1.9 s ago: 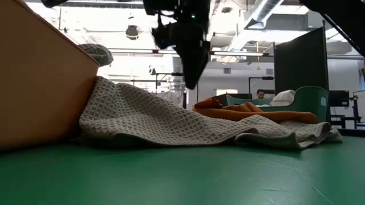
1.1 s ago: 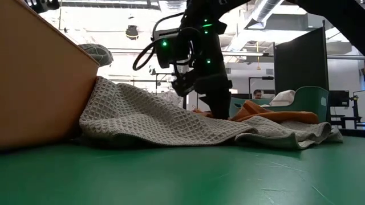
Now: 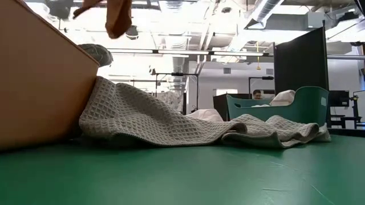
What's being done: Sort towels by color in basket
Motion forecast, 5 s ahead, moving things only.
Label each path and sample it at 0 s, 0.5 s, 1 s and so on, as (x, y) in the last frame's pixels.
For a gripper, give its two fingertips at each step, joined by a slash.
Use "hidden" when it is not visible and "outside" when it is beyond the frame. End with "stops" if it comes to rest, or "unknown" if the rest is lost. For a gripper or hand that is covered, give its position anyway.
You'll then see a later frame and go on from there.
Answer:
orange towel: (113, 7) (117, 3) (86, 4) (54, 5) (42, 6) (58, 6) (74, 6) (84, 17) hidden hidden hidden
orange plastic basket: (38, 83) (38, 83) (38, 83) (38, 83) (40, 82) (45, 81) (50, 79) (52, 79) (50, 78) (39, 78) (38, 81)
grey-green towel: (92, 56) (92, 56) (92, 56) (92, 56) (96, 56) (106, 56) (115, 55) (117, 56) (113, 55) hidden hidden
beige waffle towel: (151, 118) (151, 118) (151, 118) (151, 118) (152, 119) (156, 119) (160, 120) (162, 120) (161, 120) (155, 118) (154, 118)
robot's left gripper: outside outside outside outside outside outside (7, 8)/(3, 4) (41, 64)/(33, 60) (51, 122)/(23, 117) (8, 100)/outside outside
robot's right gripper: outside outside outside outside outside outside/(167, 5) outside/(170, 6) outside/(178, 1) outside/(180, 4) outside/(180, 1) outside/(185, 12)

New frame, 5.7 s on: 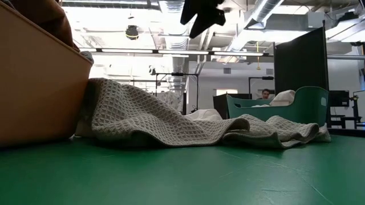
beige waffle towel: (153, 118) (153, 118) (153, 118) (153, 118) (153, 118) (153, 118) (153, 118) (169, 87) (195, 58) (258, 40) (275, 55)
robot's left gripper: outside (27, 38)/outside (28, 48)/outside outside outside outside outside outside outside outside outside
robot's right gripper: (183, 24)/(191, 37) (181, 24)/(190, 37) (177, 22)/(187, 35) (171, 12)/(181, 28) (175, 45)/(183, 55) (125, 66)/(135, 75) (118, 96)/(123, 98) (145, 38)/(146, 39) outside outside outside

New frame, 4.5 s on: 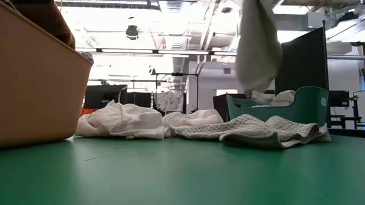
beige waffle towel: (258, 40) (275, 55) (260, 89) (264, 98) (266, 98) (268, 98) (269, 98) (266, 99) (268, 102) (267, 95) (265, 88)
teal plastic basket: (281, 109) (281, 109) (281, 109) (281, 109) (281, 109) (281, 109) (281, 109) (281, 109) (282, 109) (282, 105) (283, 100)
robot's right gripper: outside outside (250, 59)/(250, 59) (257, 95)/(259, 95) (261, 75)/(270, 76) (241, 68)/(249, 70) (259, 111)/(266, 107) (247, 76)/(255, 77) (248, 111)/(255, 109) (254, 109)/(255, 109) (250, 88)/(252, 89)

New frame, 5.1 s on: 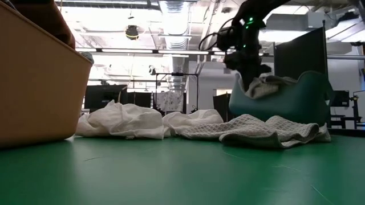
beige waffle towel: (265, 87) (264, 96) (263, 98) (265, 97) (263, 99) (261, 101) stops
teal plastic basket: (283, 99) (281, 105) (279, 108) stops
white towel: (121, 121) (121, 121) (121, 121) (121, 121) (121, 121) (121, 121) (121, 121) (121, 121) (140, 119) (187, 95) (241, 65)
robot's left gripper: outside outside outside outside outside (91, 28)/(90, 13) (104, 45)/(106, 35) (90, 23)/(94, 8) (95, 16)/outside (94, 6)/outside (95, 7)/outside
robot's right gripper: (248, 92)/(250, 92) (246, 102)/(252, 104) (267, 100)/(270, 100) (268, 106)/(269, 105) (264, 82)/(269, 81) (205, 37)/(213, 44) (169, 50)/(176, 60) (136, 107)/(147, 113) (156, 127)/(156, 127) (196, 33)/(196, 33) (256, 0)/(256, 0)

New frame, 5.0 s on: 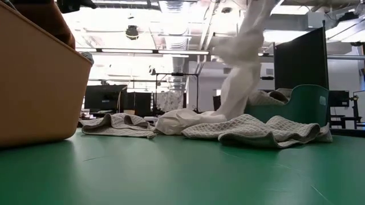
white towel: (241, 65) (255, 59) (262, 82) (260, 95) stops
white towel: (189, 122) (189, 122) (189, 122) (189, 122) (189, 122) (189, 122) (188, 122) (186, 122) (190, 107) (203, 68) (257, 70)
robot's left gripper: (95, 7)/outside outside outside (126, 1)/outside (147, 11)/outside (151, 27)/(153, 13) (135, 52)/(141, 42) (124, 45)/(131, 34) (114, 36)/(120, 24) (115, 34)/(121, 23) (125, 27)/(131, 17)
robot's right gripper: (256, 0)/(256, 0) outside (258, 50)/(258, 50) (250, 110)/(251, 110) (246, 128)/(250, 128) (244, 93)/(252, 95) (210, 73)/(214, 77) (182, 118)/(182, 118) (166, 130)/(166, 129) (196, 48)/(196, 48) (279, 64)/(279, 64)

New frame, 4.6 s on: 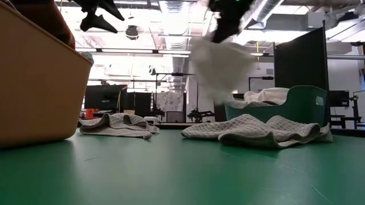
white towel: (220, 68) (263, 70) (279, 74) (272, 85) (266, 97) stops
beige waffle towel: (118, 126) (118, 126) (118, 126) (118, 126) (118, 126) (118, 126) (118, 126) (118, 126) (118, 126) (128, 126) (180, 94)
robot's left gripper: (117, 32)/(123, 21) (126, 28)/(131, 17) (125, 29)/(130, 19) (124, 29)/(129, 19) (115, 27)/(120, 17) (115, 27)/(120, 17) (116, 29)/(121, 18) (106, 25)/(109, 9) (82, 8)/outside (77, 3)/outside outside
robot's right gripper: (207, 46)/(207, 46) (281, 60)/(281, 59) (287, 33)/(288, 33) (253, 77)/(253, 77) (257, 111)/(257, 111) (253, 122)/(259, 122) (240, 76)/(250, 80) (164, 54)/(175, 65) (132, 109)/(149, 113) (131, 133)/(135, 133) (185, 61)/(186, 61)

